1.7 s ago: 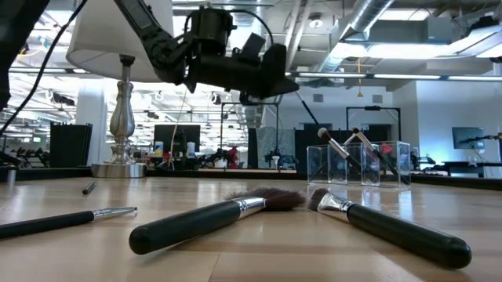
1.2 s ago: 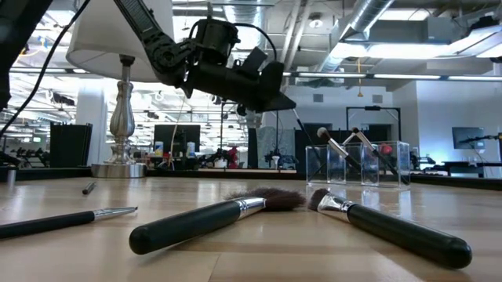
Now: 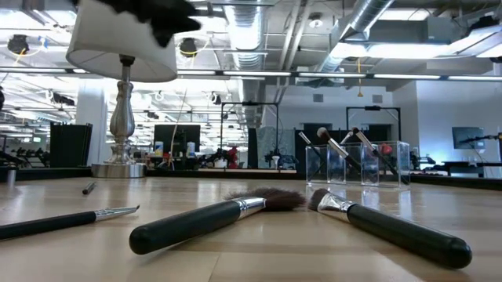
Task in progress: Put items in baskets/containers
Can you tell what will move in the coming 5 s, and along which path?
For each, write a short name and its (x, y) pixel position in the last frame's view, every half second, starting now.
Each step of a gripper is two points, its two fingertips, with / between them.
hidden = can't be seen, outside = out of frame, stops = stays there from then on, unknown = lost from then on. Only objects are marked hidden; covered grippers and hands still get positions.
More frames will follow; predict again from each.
thick angled makeup brush: (390, 225) (390, 225) (388, 223) (399, 218) (402, 195) (392, 161) (384, 138) (381, 155) stops
large fluffy fan brush: (217, 217) (217, 217) (217, 217) (209, 218) (204, 219) stops
robot's left gripper: (199, 27)/(195, 15) (171, 73)/(167, 62) (179, 74)/(175, 63) (181, 69)/(178, 57) (182, 67)/(178, 56) (182, 66)/(179, 54) (183, 65)/(179, 53) (183, 64)/(180, 52) (182, 67)/(178, 55) (156, 118)/(156, 105) (137, 128)/(140, 114)
robot's right gripper: outside (281, 53)/(296, 76) (336, 189)/(355, 197) (318, 221)/(326, 223) (359, 110)/(360, 110) (359, 82)/(359, 82) (370, 113)/(374, 113) (366, 110)/(371, 111) (338, 94)/(343, 92) (295, 99)/(309, 101) (278, 90)/(293, 93)

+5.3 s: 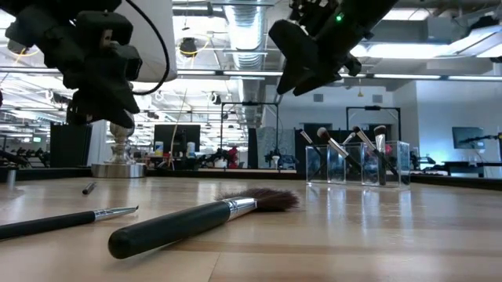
small black eye brush: (89, 188) (89, 188) (89, 188) (91, 187) (92, 187) (89, 187) hidden hidden hidden (314, 83) (320, 104)
robot's left gripper: (131, 127)/(136, 115) (91, 147)/(100, 140) (79, 183)/(89, 183) (103, 166)/(114, 163) (102, 181)/(114, 180) (113, 185)/(117, 185) (129, 175)/(129, 175) (199, 129)/(199, 129) (263, 82)/(263, 82) (322, 52)/(322, 52) (332, 62)/(332, 62)
robot's right gripper: (278, 93)/(292, 95) (257, 86)/(270, 89) (256, 90)/(267, 92) (261, 95)/(270, 97) (261, 93)/(269, 95) (262, 91)/(270, 94) (229, 85)/(238, 91) (257, 58)/(264, 63) outside outside outside

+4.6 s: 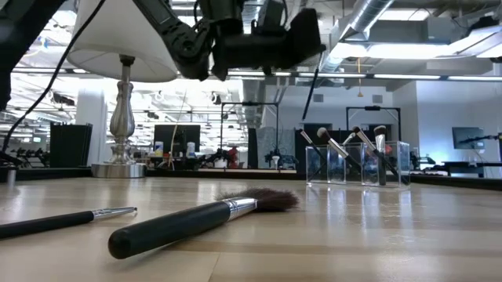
small black eye brush: (314, 83) (321, 110) (329, 136) (334, 147) (336, 149) (336, 149) (336, 149) hidden hidden hidden (336, 149)
large fluffy fan brush: (204, 219) (204, 219) (204, 219) (204, 219) (204, 219) (204, 219) (204, 218) (203, 216) (213, 202) (227, 186) (239, 172)
robot's left gripper: (324, 44)/(324, 44) (332, 64)/(332, 64) (337, 101)/(337, 101) (336, 104)/(339, 103) (308, 54)/(311, 50) outside (192, 27)/(190, 19) (193, 28)/(191, 20) (192, 26)/(190, 17) (192, 64)/(186, 48) (205, 157)/(196, 139)
robot's right gripper: outside outside outside outside outside outside/(278, 24) (261, 162)/(227, 180) (255, 219)/(224, 216) (227, 252)/(216, 248) (233, 207)/(228, 206) (242, 176)/(240, 174)

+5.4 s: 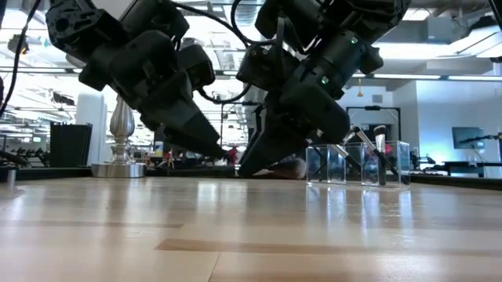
large fluffy fan brush: (238, 171) (229, 158) (227, 156) (229, 157) (230, 157) (229, 156) (241, 125) (253, 94) (265, 63) (268, 55) (271, 47)
robot's left gripper: (222, 156)/(216, 142) (223, 161)/(219, 149) (222, 161)/(219, 150) (223, 161)/(222, 154) (221, 164)/(219, 156) (220, 164)/(218, 158) (220, 162)/(220, 160) (233, 151)/(233, 149) (270, 69)/(270, 66) (274, 46)/(274, 43) (276, 43)/(276, 39)
robot's right gripper: (240, 175)/(238, 173) (230, 160)/(229, 159) (230, 160)/(229, 158) (231, 160)/(230, 158) (232, 160)/(231, 158) (230, 159)/(229, 157) (229, 157)/(229, 155) (238, 111)/(239, 108) outside (341, 49)/(349, 48) outside

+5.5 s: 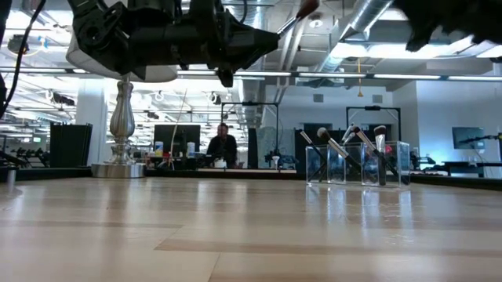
large fluffy fan brush: (275, 38) (276, 29) (277, 19) (283, 16) (307, 41) (331, 67) (351, 98) (347, 141) (331, 144) stops
robot's left gripper: (277, 42)/(277, 38) (281, 33)/(281, 29) (281, 22)/(281, 17) (281, 16)/(280, 10) (281, 20)/(280, 12) (255, 100)/(259, 92) (244, 114)/(248, 107) (244, 114)/(248, 107) (244, 114)/(248, 107) (241, 56)/(242, 44) (175, 81)/(173, 66)
robot's right gripper: outside (313, 15)/(309, 26) outside/(274, 4) outside/(273, 0) (273, 1)/(272, 6) (313, 42)/(315, 44) (341, 95)/(344, 96) (335, 144)/(339, 143) (329, 120)/(338, 121) (305, 42)/(312, 51) (302, 32)/(308, 41)

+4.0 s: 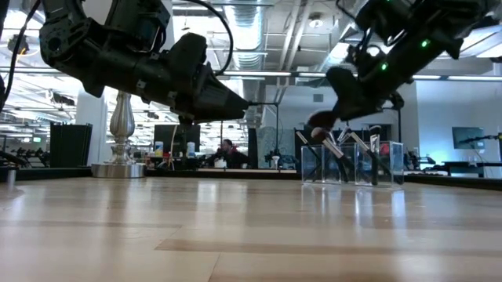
double-ended makeup brush: hidden hidden hidden hidden hidden hidden hidden hidden (18, 202) (46, 200) (75, 198)
robot's left gripper: (244, 114)/(248, 107) (241, 56)/(242, 44) (175, 81)/(173, 66) (147, 102)/(148, 86) outside outside outside outside (53, 204)/(54, 203) (124, 189)/(124, 189) (169, 176)/(169, 176)
robot's right gripper: (329, 120)/(338, 121) (305, 42)/(312, 51) (302, 32)/(308, 41) (301, 31)/(308, 40) (297, 31)/(303, 41) (296, 35)/(303, 44) (297, 42)/(304, 50) (295, 40)/(301, 49) (294, 41)/(299, 50) (294, 35)/(299, 46) (296, 29)/(300, 43)

